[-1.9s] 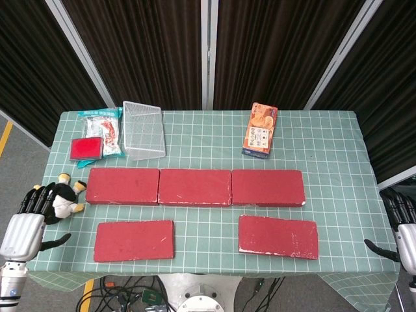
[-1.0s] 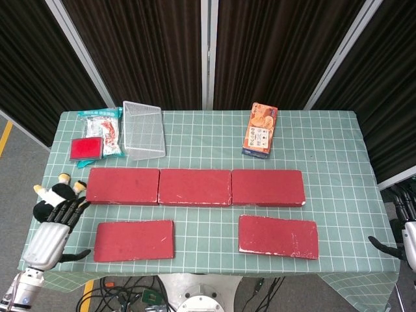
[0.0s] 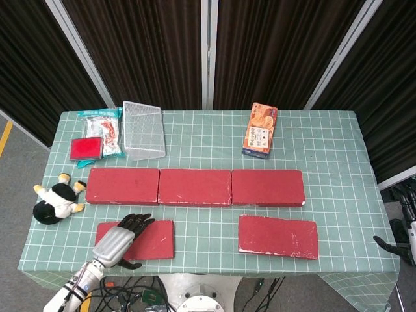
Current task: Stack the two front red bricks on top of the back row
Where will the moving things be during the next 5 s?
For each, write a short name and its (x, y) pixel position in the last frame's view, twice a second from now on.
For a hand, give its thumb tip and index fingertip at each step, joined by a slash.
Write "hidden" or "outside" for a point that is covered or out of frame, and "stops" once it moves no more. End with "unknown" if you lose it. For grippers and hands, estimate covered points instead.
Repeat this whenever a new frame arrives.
red brick: (135, 241) (135, 241) (135, 241) (135, 238) (136, 230) (150, 194) (153, 185) stops
left robot hand: (141, 265)/(154, 220) (141, 263)/(155, 219) (142, 261)/(155, 218) (143, 259)/(156, 215) (144, 252)/(159, 207) (155, 215)/(172, 172) (159, 203)/(175, 163) stops
right robot hand: (374, 237)/(392, 189) (375, 237)/(394, 189) (376, 237)/(395, 189) (377, 236)/(397, 189) (380, 236)/(403, 187) (382, 236)/(405, 187) (379, 235)/(401, 185) (380, 235)/(402, 185) (380, 235)/(402, 185) (379, 235)/(400, 185) (378, 235)/(399, 185)

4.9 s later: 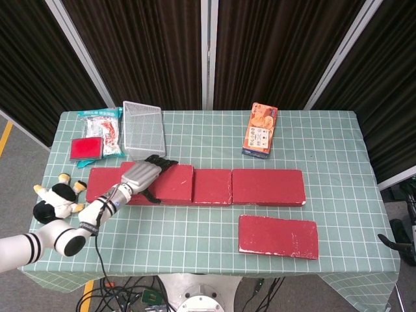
left robot hand: (160, 201)/(177, 162) (160, 201)/(177, 162) (160, 200)/(176, 162) (160, 200)/(176, 162) (160, 201)/(176, 162) (155, 200)/(172, 160) (120, 207)/(129, 162) (76, 220)/(73, 171) (68, 233)/(62, 185) (67, 235)/(59, 189) (68, 236)/(58, 190)
right robot hand: (378, 235)/(399, 185) (378, 235)/(398, 186) (378, 235)/(398, 186) (379, 235)/(399, 186) (380, 235)/(401, 186) (377, 235)/(396, 186) (357, 239)/(366, 191) (326, 249)/(323, 200) (297, 262)/(284, 216) (287, 260)/(275, 215) (285, 256)/(274, 212)

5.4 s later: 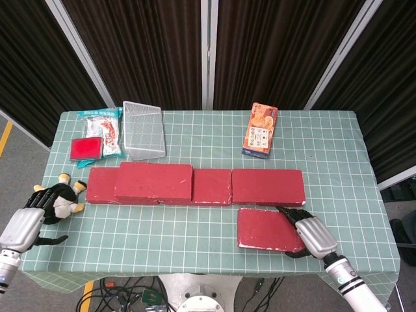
red brick with chipped edge: (278, 231) (266, 191) (239, 178) (233, 181) (230, 181) (231, 182) (230, 183) stops
right robot hand: (286, 253)/(276, 207) (276, 213)/(261, 166) (250, 195)/(231, 153) (243, 196)/(226, 156) (240, 197)/(223, 157) (241, 199)/(225, 157) (240, 199)/(223, 158) (237, 200)/(221, 159) stops

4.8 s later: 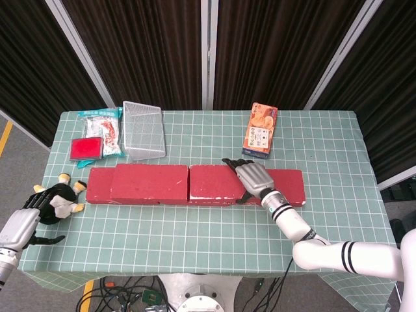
left robot hand: (64, 237)/(54, 192) (64, 237)/(53, 192) (63, 237)/(53, 192) (62, 237)/(52, 192) (66, 236)/(57, 191) (88, 229)/(87, 182) (127, 219)/(131, 173) (150, 211)/(153, 167) (165, 205)/(169, 162) (166, 201)/(169, 158) (164, 200)/(166, 157)
right robot hand: (236, 201)/(222, 160) (235, 201)/(221, 160) (233, 202)/(220, 160) (232, 202)/(219, 161) (232, 202)/(218, 160) (242, 196)/(231, 152) (275, 191)/(271, 143) (298, 189)/(300, 139) (307, 190)/(311, 140) stops

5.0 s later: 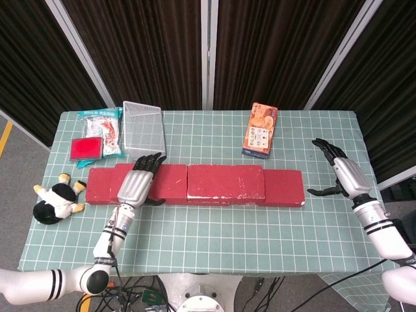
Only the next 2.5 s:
left robot hand: (164, 200)/(166, 157) (162, 202)/(164, 158) (146, 202)/(146, 159) (137, 201)/(136, 158) (138, 200)/(137, 157) (118, 211)/(117, 166)
right robot hand: (308, 190)/(312, 142) (309, 190)/(313, 141) (307, 190)/(311, 141) (306, 190)/(309, 142) (306, 190)/(310, 142) (320, 196)/(324, 147)

